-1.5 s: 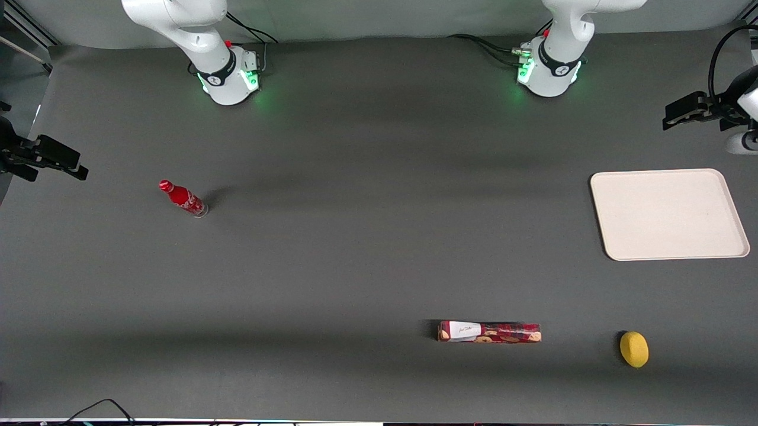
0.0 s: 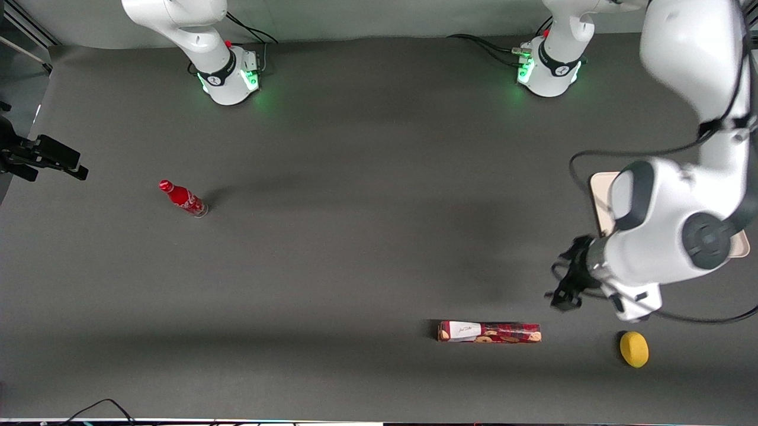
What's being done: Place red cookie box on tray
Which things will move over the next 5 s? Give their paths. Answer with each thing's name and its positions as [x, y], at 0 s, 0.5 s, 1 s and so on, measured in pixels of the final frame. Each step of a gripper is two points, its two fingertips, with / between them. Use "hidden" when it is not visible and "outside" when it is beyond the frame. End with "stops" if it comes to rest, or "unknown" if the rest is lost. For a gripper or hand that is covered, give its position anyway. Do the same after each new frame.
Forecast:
red cookie box: [489, 333] [489, 333] [491, 329] [495, 320] [534, 278] [613, 211] [720, 146] [752, 174] [745, 202] [738, 207] [731, 212]
right gripper: [560, 310]/[553, 298] [537, 332]/[533, 317] [523, 345]/[522, 327] [527, 340]/[526, 322] [566, 306]/[565, 289] [612, 267]/[611, 251] outside outside outside outside outside

